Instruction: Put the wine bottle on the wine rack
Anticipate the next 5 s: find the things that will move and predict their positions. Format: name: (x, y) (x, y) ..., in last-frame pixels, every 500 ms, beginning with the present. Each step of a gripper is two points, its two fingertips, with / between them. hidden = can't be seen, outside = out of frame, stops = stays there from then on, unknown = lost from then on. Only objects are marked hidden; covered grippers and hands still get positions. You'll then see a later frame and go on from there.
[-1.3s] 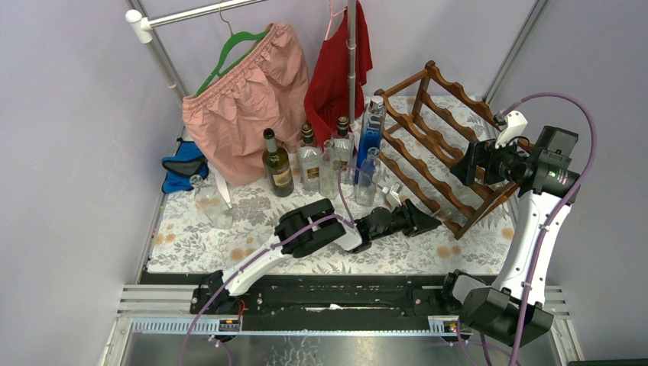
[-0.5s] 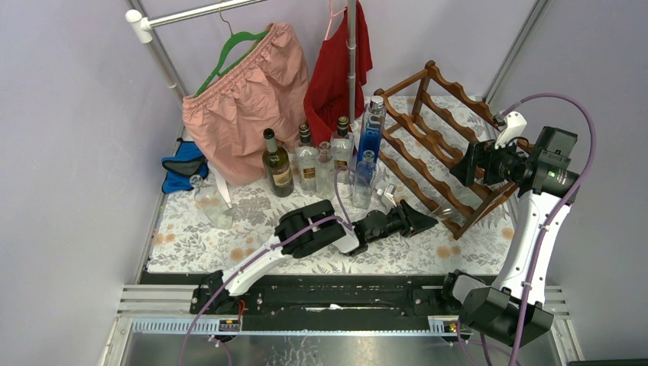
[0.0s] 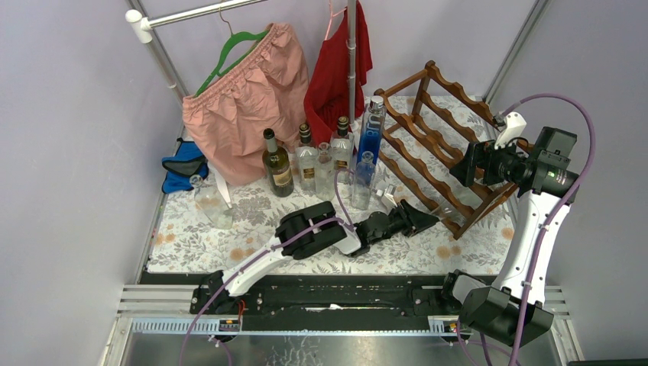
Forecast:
robot's left gripper: (434, 218)/(437, 214) (436, 221)/(439, 217) (437, 220)/(440, 217) (436, 219)/(439, 215) (438, 220)/(444, 213) (434, 222)/(450, 214) (426, 213)/(450, 214) (413, 206)/(439, 216) (424, 205)/(445, 218) (421, 218)/(436, 229) (431, 224)/(438, 230)

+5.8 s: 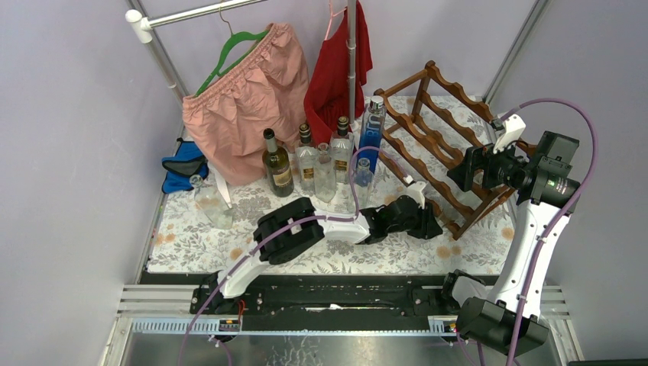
wooden wine rack: (452, 148) (452, 148) (452, 148) (456, 148) (466, 148) (471, 148) (469, 148) (466, 146) stops
robot's right gripper: (449, 172)/(475, 163) (448, 174)/(474, 165) (469, 164)/(499, 154) (469, 190)/(492, 181) (477, 187)/(482, 185) (476, 188)/(481, 185) (473, 189)/(478, 186) (470, 188)/(475, 185) (469, 187)/(473, 184) (463, 189)/(470, 182) (451, 189)/(473, 172)

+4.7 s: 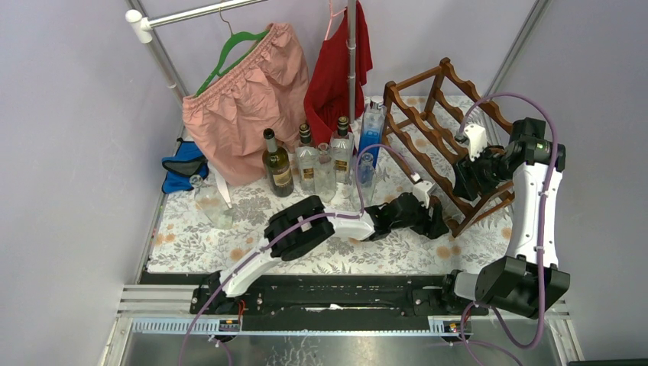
robot's left gripper: (432, 220)/(449, 228) (429, 220)/(447, 232) (432, 220)/(442, 227) (435, 218)/(444, 224) (420, 226)/(439, 239) (413, 253)/(429, 278) (378, 214)/(397, 246) (368, 146)/(397, 161) (357, 151)/(385, 165) (379, 139)/(405, 136) (378, 154)/(404, 149)
robot's right gripper: (453, 194)/(468, 181) (453, 183)/(477, 165) (452, 185)/(476, 168) (451, 187)/(476, 169) (448, 186)/(473, 168) (445, 180)/(471, 160) (422, 203)/(436, 177) (420, 203)/(436, 182) (416, 201)/(433, 180) (415, 198)/(431, 177) (415, 193)/(433, 173)

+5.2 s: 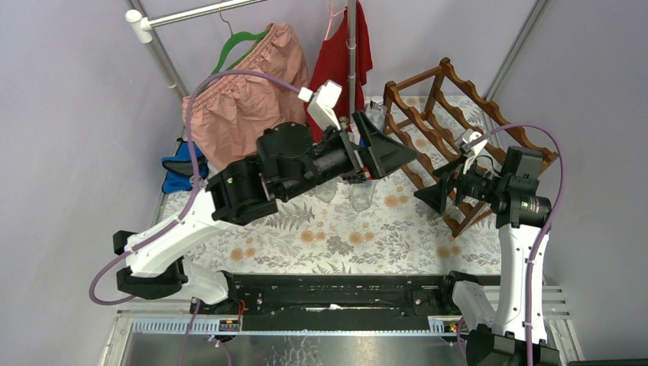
robot's left gripper: (390, 159)/(417, 153) (424, 179)/(451, 181) (423, 181)/(446, 191) (426, 146)/(447, 155) (438, 145)/(463, 166) (445, 147)/(472, 171) (363, 124)/(396, 139) (347, 142)/(374, 157) (357, 150)/(377, 162) (363, 158)/(376, 167) (365, 166)/(374, 172)

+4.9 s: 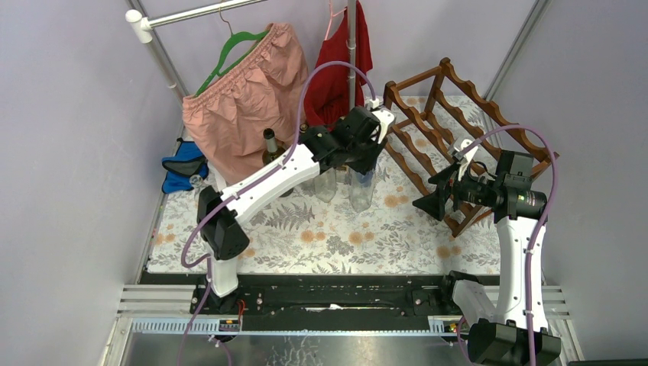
clear glass wine bottle: (362, 184) (366, 222) (374, 235) (375, 230) (376, 225) (377, 222) (382, 232) (385, 241) stops
robot's left gripper: (366, 162)/(374, 168) (353, 195)/(360, 199) (341, 221)/(346, 220) (341, 223)/(344, 218) (343, 225)/(345, 219) (346, 225)/(349, 219) (347, 237)/(358, 236) (341, 252)/(351, 264) (356, 253)/(362, 257) stops
robot's right gripper: (413, 202)/(428, 180) (409, 211)/(420, 189) (394, 224)/(399, 199) (383, 241)/(383, 210) (378, 241)/(376, 211) (376, 235)/(374, 215) (381, 246)/(378, 226) (386, 252)/(380, 233) stops

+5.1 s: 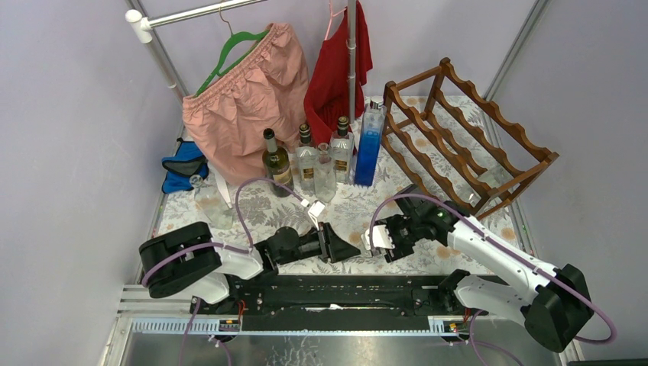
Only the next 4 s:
clear glass wine bottle: (389, 243) (389, 244) (389, 245) (389, 245) (389, 245) (385, 246) (384, 234) (382, 225) (379, 221)
robot's left gripper: (357, 252)/(363, 253) (358, 256)/(363, 257) (361, 260)/(365, 261) (360, 259)/(364, 261) (360, 260)/(363, 261) (355, 265)/(357, 265) (353, 257)/(355, 258) (351, 250)/(353, 251) (347, 247)/(349, 249)
robot's right gripper: (388, 253)/(381, 234) (389, 253)/(382, 234) (391, 255)/(383, 237) (390, 254)/(382, 236) (390, 254)/(382, 236) (387, 258)/(378, 228) (384, 235)/(382, 202) (415, 165)/(440, 143) (447, 155)/(462, 147)

